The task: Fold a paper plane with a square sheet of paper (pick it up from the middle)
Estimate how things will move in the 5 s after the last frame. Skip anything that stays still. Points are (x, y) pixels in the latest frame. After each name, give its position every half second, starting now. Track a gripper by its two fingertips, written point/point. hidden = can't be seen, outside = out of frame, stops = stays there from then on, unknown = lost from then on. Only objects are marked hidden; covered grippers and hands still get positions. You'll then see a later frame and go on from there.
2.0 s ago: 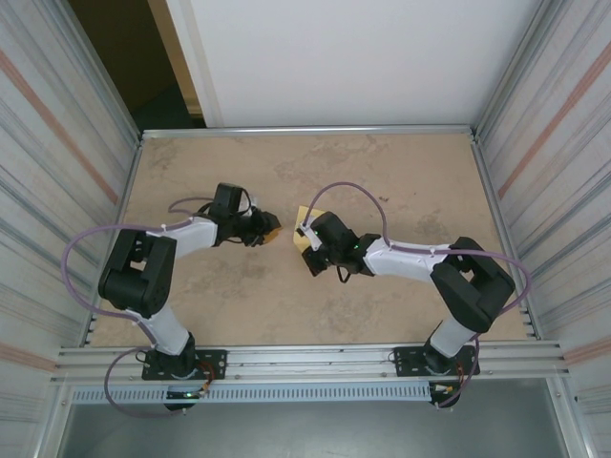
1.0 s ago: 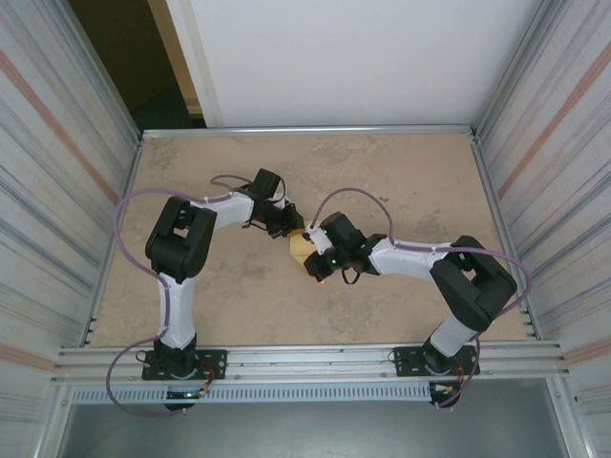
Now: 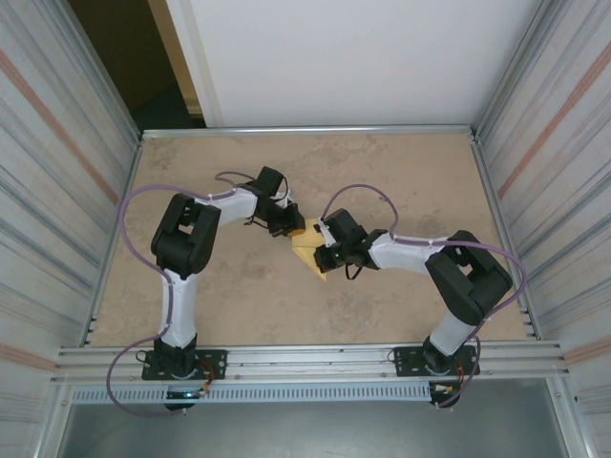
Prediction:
robot's left gripper: (303, 232)/(305, 231) (304, 232)/(306, 231) (304, 232)/(306, 231) (304, 232)/(306, 231) (304, 232)/(307, 231) (292, 225)/(297, 221) (302, 247)/(304, 245) (311, 248)/(312, 247) (307, 256)/(308, 255) stops

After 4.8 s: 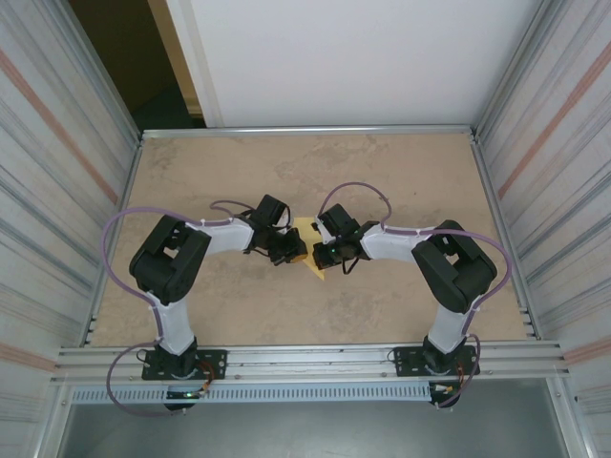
robot's right gripper: (317, 259)/(318, 259) (317, 259)/(318, 259) (316, 258)/(324, 256) (321, 253)/(325, 253) (311, 266)/(311, 266) (311, 266)/(312, 266) (311, 266)/(312, 266) (314, 268)/(314, 268) (317, 275)/(318, 275) (324, 278)/(324, 278) (314, 262)/(314, 262)

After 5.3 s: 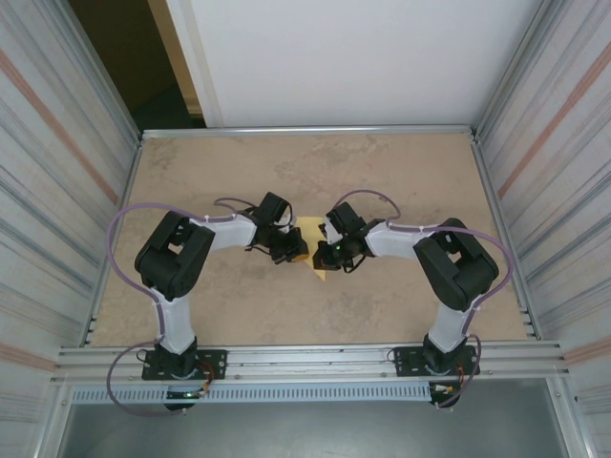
robot's right gripper: (314, 266)/(315, 266) (315, 270)/(316, 270) (321, 278)/(322, 278) (312, 262)/(313, 262) (312, 265)/(312, 265) (311, 265)/(311, 265) (310, 268)/(311, 268) (318, 281)/(319, 281) (318, 263)/(318, 263) (314, 269)/(315, 269) (316, 270)/(316, 270)

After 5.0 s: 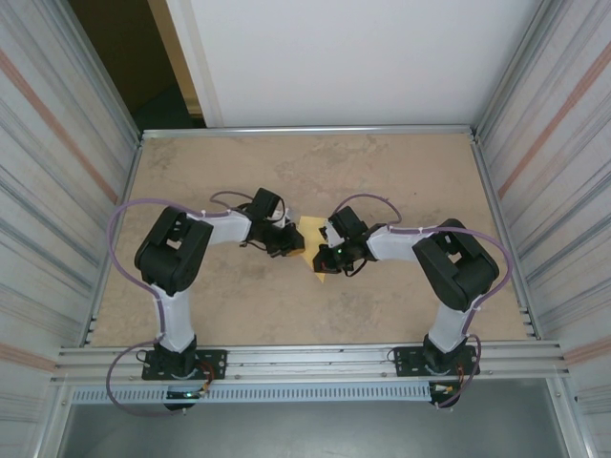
yellow folded paper sheet: (315, 243) (315, 245) (315, 246) (315, 246) (315, 245) (315, 244) (316, 244) (317, 242) (319, 238) (300, 235) (289, 235)
robot's left gripper: (302, 250)/(304, 249) (286, 229)/(288, 228) (280, 234)/(286, 231) (290, 245)/(296, 241) (297, 250)/(302, 247) (296, 252)/(302, 247) (303, 246)/(307, 242) (305, 245)/(308, 242) (307, 239)/(308, 238) (284, 233)/(285, 233) (280, 238)/(281, 237)
robot's right gripper: (316, 270)/(316, 270) (316, 271)/(316, 271) (316, 246)/(327, 248) (317, 256)/(324, 257) (321, 257)/(324, 258) (321, 257)/(324, 258) (321, 256)/(324, 257) (321, 255)/(324, 256) (322, 246)/(332, 248) (312, 251)/(323, 250) (294, 257)/(304, 253)

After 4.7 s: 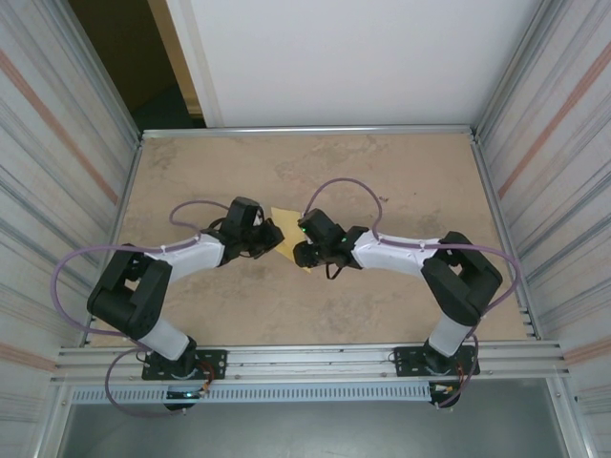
robot's left gripper: (282, 238)/(283, 238) (280, 239)/(281, 238) (279, 239)/(282, 237) (255, 229)/(261, 222) (264, 246)/(270, 239) (277, 246)/(284, 240) (283, 245)/(293, 239) stops

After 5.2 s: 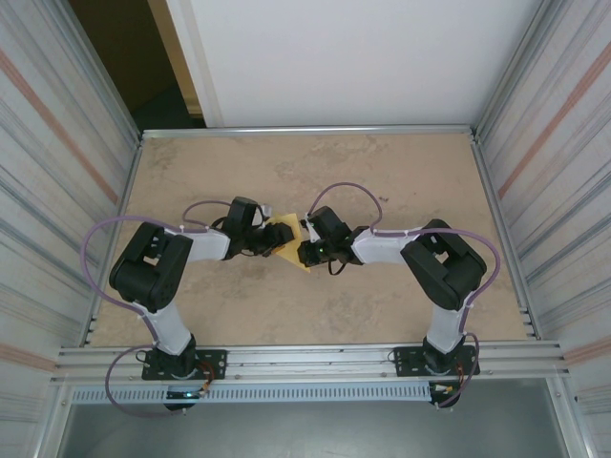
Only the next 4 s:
robot's left gripper: (285, 245)/(295, 239) (279, 245)/(291, 238) (270, 249)/(281, 241) (271, 249)/(280, 243) (284, 244)/(288, 242) (293, 240)/(296, 239) stops
robot's right gripper: (301, 254)/(303, 254) (298, 256)/(299, 256) (296, 264)/(296, 263) stops

